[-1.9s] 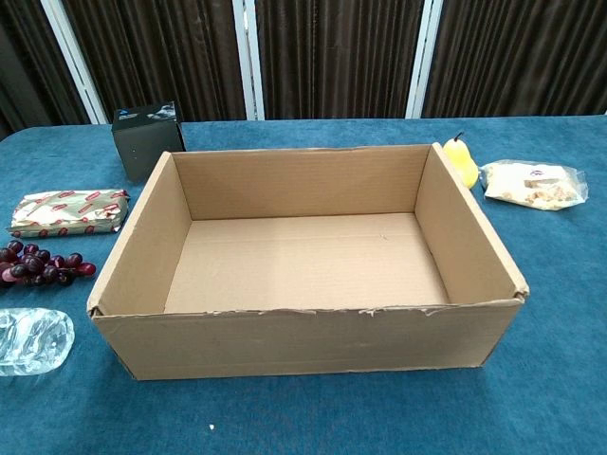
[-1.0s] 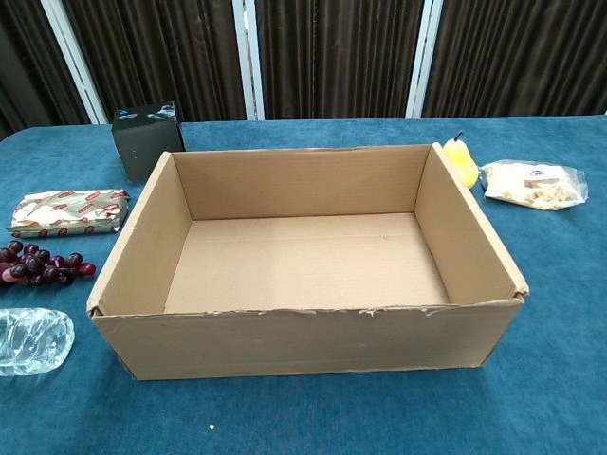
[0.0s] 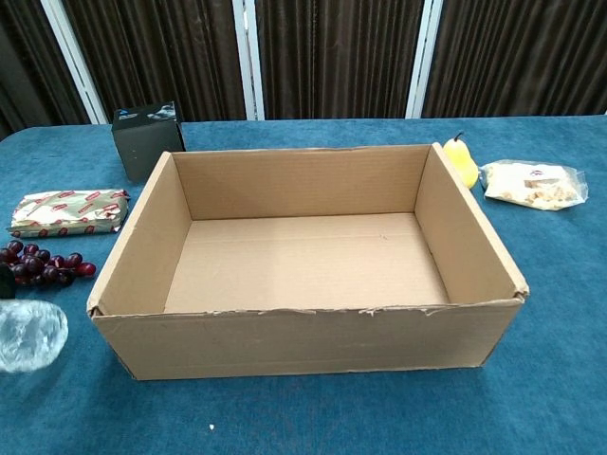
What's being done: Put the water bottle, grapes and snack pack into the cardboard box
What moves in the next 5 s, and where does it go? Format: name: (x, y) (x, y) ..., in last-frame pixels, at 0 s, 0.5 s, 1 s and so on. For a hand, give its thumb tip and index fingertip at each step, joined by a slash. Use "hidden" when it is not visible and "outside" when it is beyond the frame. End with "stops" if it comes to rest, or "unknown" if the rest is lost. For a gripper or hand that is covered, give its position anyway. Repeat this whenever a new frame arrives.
clear water bottle with green label: (29, 335) hidden hidden (293, 147) (314, 260) (335, 256) (343, 240) (342, 241) (336, 256) (325, 280) (311, 298)
bunch of purple grapes: (39, 265) (39, 265) (39, 265) (39, 265) (39, 265) (39, 265) (39, 265) (39, 265) (38, 264) (32, 242) (19, 147)
gold snack pack with red logos: (69, 212) (69, 212) (69, 212) (69, 212) (69, 212) (69, 212) (69, 212) (69, 212) (66, 217) (54, 239) (46, 244)
left robot hand: (0, 365)/(9, 296) outside outside (303, 186)/(305, 103) (250, 256)/(309, 140) (76, 232)/(146, 100) outside outside (11, 288)/(37, 237) (19, 282)/(27, 242) outside

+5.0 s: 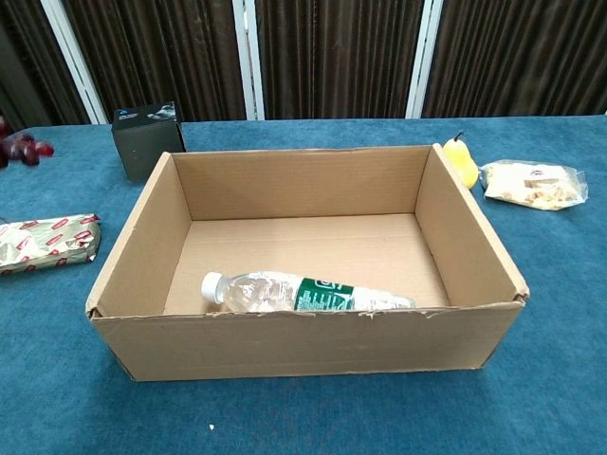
bunch of purple grapes: (19, 147) (144, 110) (293, 256) stops
gold snack pack with red logos: (46, 244) (46, 244) (46, 244) (46, 244) (46, 244) (46, 242) (46, 235) (35, 179) (71, 94) (222, 171) (267, 249)
left robot hand: outside (155, 118)/(144, 53) (230, 231)/(273, 123) (99, 211)/(149, 88) outside (5, 230)/(14, 172) (30, 240)/(34, 194) (46, 246)/(46, 207) outside (226, 176)/(244, 99) (183, 193)/(231, 76)

